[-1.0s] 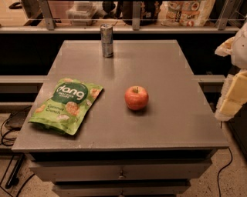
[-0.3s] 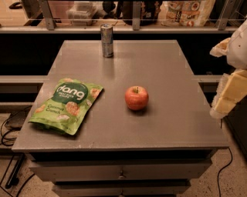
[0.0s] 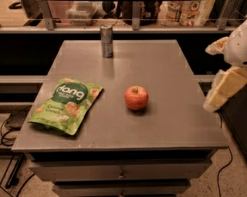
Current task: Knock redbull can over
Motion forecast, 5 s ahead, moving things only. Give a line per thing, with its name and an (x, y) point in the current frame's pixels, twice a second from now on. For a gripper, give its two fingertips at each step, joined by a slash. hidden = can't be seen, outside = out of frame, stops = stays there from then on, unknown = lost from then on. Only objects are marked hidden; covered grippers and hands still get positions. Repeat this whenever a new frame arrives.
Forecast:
robot gripper: (207, 108)/(206, 50) (190, 92)/(195, 44) (181, 83)/(190, 40) (165, 74)/(179, 36) (148, 65)/(168, 32) (128, 56)/(151, 29) (121, 54)/(145, 30) (117, 55)/(141, 32) (110, 57)/(133, 35) (106, 55)/(127, 35) (102, 51)/(121, 34)

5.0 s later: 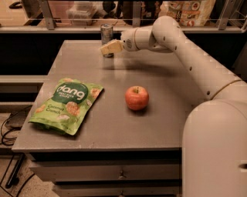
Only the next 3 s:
silver and blue Red Bull can: (107, 41) (106, 41) (105, 41) (112, 41) (118, 42) (124, 49) (125, 56)
robot gripper: (102, 51)/(121, 34) (97, 45)/(114, 31) (96, 37)/(105, 31) (103, 40)/(110, 34) (110, 43)/(115, 36) (115, 53)/(119, 45) (115, 62)/(119, 53)

